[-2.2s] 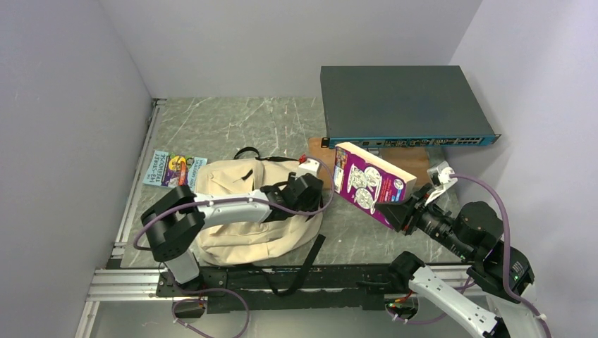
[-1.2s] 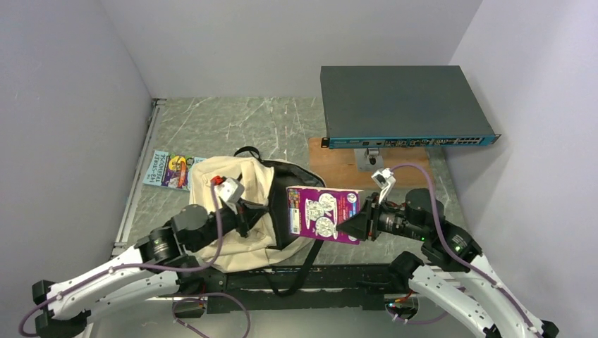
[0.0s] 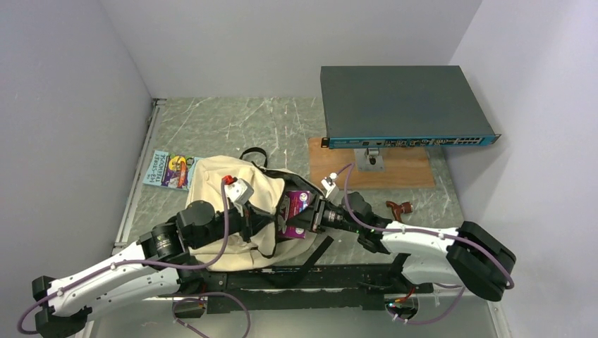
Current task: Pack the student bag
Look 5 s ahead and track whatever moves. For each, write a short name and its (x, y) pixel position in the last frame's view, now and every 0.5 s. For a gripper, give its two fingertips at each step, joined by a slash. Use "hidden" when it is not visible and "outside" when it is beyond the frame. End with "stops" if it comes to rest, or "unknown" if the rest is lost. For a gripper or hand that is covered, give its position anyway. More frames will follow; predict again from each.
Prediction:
magenta book: (287, 214) (278, 199) hidden hidden hidden hidden hidden hidden hidden hidden hidden
robot's left gripper: (275, 216)/(275, 216) (256, 206)/(256, 206) (269, 204)/(269, 204) (265, 205)/(265, 205) (271, 205)/(271, 205) (269, 205)/(286, 213) (164, 181)/(184, 161) (141, 181)/(158, 159) (138, 150)/(162, 140) (163, 158)/(176, 153) (174, 151)/(174, 151)
robot's right gripper: (286, 222)/(289, 223) (278, 207)/(280, 208) (255, 222)/(263, 223) (275, 227)/(285, 226) (262, 221)/(265, 220) (308, 215)/(314, 212) (327, 213)/(335, 210) (311, 199)/(324, 191) (293, 205)/(305, 193) stops

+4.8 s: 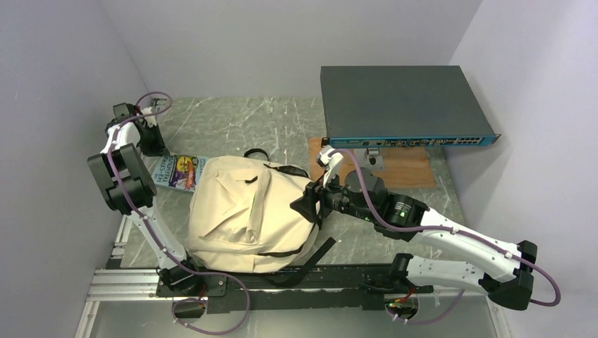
beige backpack: (252, 214) (258, 216) (259, 217) (259, 217) (259, 217) (259, 217) (259, 218) (265, 225) (270, 228) stops
light blue book with purple back cover: (181, 172) (189, 168) (190, 171) (192, 170) (192, 168) (192, 167) (192, 163) (196, 161) stops
robot's left gripper: (169, 154)/(170, 154) (170, 147)/(185, 143) (149, 177)/(169, 159) (165, 185)/(179, 166) (186, 190)/(191, 172) (178, 184)/(187, 164) (175, 172)/(185, 155) (177, 169)/(191, 156) (181, 170)/(195, 157) (183, 173)/(197, 156) (190, 180)/(200, 161)
robot's right gripper: (291, 204)/(303, 193) (293, 207)/(305, 196) (295, 209)/(307, 197) (295, 211)/(306, 200) (296, 211)/(307, 199) (252, 173)/(268, 159) (206, 165)/(218, 155) (215, 179)/(223, 172) (225, 180)/(238, 169) (225, 163)/(244, 150) (215, 168)/(226, 162)

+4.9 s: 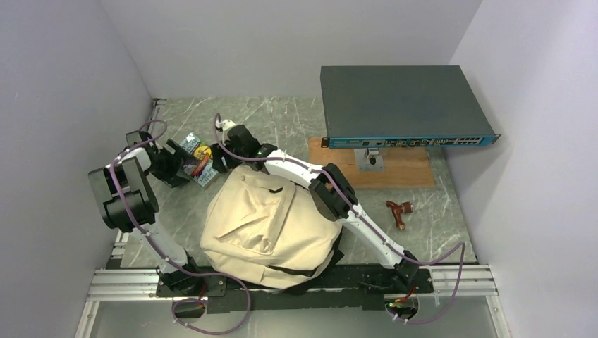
light blue book with purple back cover: (198, 160) (201, 160) (204, 162) (206, 164) (207, 160) (207, 158) (203, 160) (200, 158) (193, 153) (248, 137) (333, 137)
robot's left gripper: (188, 180)/(199, 161) (194, 179)/(202, 161) (196, 184)/(206, 165) (197, 185)/(206, 165) (202, 179)/(204, 171) (199, 169)/(200, 166) (195, 171)/(197, 167) (193, 166)/(194, 163) (190, 161)/(191, 157) (159, 122)/(178, 115) (253, 192)/(267, 200)
robot's right gripper: (214, 167)/(228, 160) (223, 165)/(225, 164) (226, 166)/(228, 166) (228, 167)/(230, 168) (231, 166)/(233, 167) (227, 167)/(238, 171) (227, 174)/(245, 160) (205, 193)/(213, 167) (211, 167)/(214, 163) (239, 137)/(244, 134) (337, 169)/(341, 165)

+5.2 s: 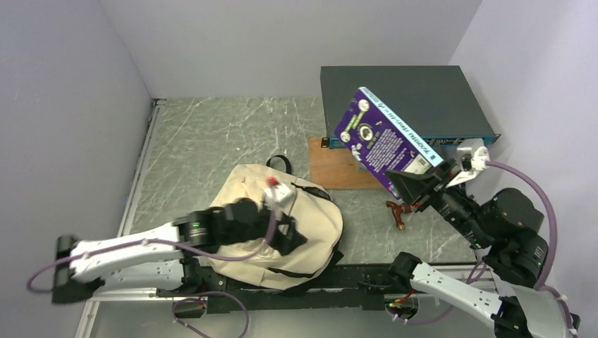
beige backpack: (271, 226) (271, 226) (267, 225) (263, 225) (259, 226) (259, 227) (266, 226) stops
light blue book with purple back cover: (387, 145) (402, 157) (401, 169) (381, 195) (334, 236) (323, 238) (306, 219) hidden hidden hidden hidden
robot's left gripper: (291, 219)/(307, 238) (316, 224)/(335, 243) (305, 220)/(308, 222) (294, 212)/(294, 212) (289, 212)/(289, 213) (287, 209)/(287, 209) (288, 204)/(288, 204) (282, 208)/(282, 208) (282, 211)/(282, 211) (288, 223)/(288, 224) (292, 238)/(301, 254)
robot's right gripper: (385, 168)/(389, 165) (401, 179)/(406, 176) (411, 188)/(417, 186) (378, 216)/(383, 214) (345, 252)/(347, 250) (332, 250)/(334, 250) (299, 227)/(301, 229) (274, 233)/(289, 235) (290, 240)/(297, 240) (298, 228)/(311, 224) (330, 207)/(350, 203)

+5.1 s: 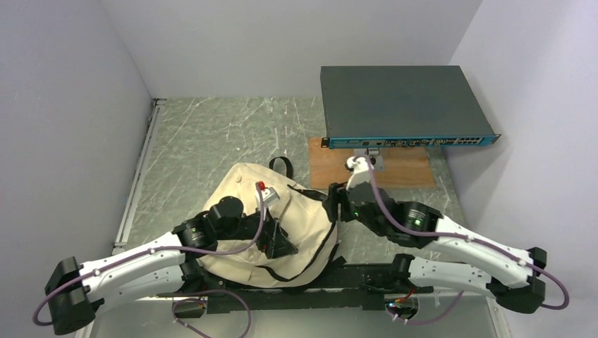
robot's left gripper: (287, 234)/(297, 248) (261, 214)/(278, 220) (260, 222)/(276, 228) (263, 222)/(279, 228) (264, 222)/(280, 228) (265, 222)/(281, 227) (266, 221)/(283, 225) (266, 215)/(276, 213) (287, 187)/(302, 210) (306, 185)/(307, 209) (309, 189)/(309, 189)
robot's right gripper: (324, 202)/(342, 196) (296, 197)/(306, 188) (291, 188)/(297, 182) (286, 192)/(295, 183) (290, 192)/(296, 187) (295, 184)/(296, 183) (297, 183)/(298, 183) (340, 187)/(340, 187) (328, 199)/(328, 199) stops

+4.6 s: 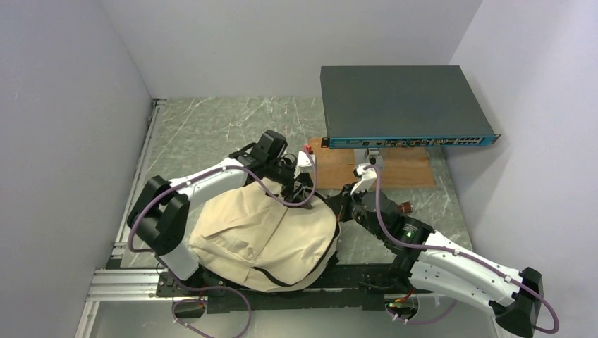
beige backpack: (264, 234) (261, 224) (258, 218) (258, 218) (259, 221) (260, 223) (257, 220) (254, 220) (253, 220) (253, 221) (248, 218)
robot's left gripper: (313, 187)/(311, 207) (297, 175)/(297, 175) (277, 159)/(277, 159) (280, 165)/(280, 165) (285, 175)/(285, 175) (287, 177)/(287, 177) (278, 164)/(278, 164) (268, 162)/(268, 162) (261, 167)/(276, 167) (302, 192)/(314, 182) (307, 192)/(307, 192)
robot's right gripper: (327, 199)/(327, 199) (338, 196)/(338, 196) (334, 216)/(335, 216) (326, 199)/(340, 195) (333, 211)/(348, 195) (331, 205)/(341, 190) (332, 202)/(332, 202) (308, 222)/(308, 222) (320, 212)/(321, 211) stops

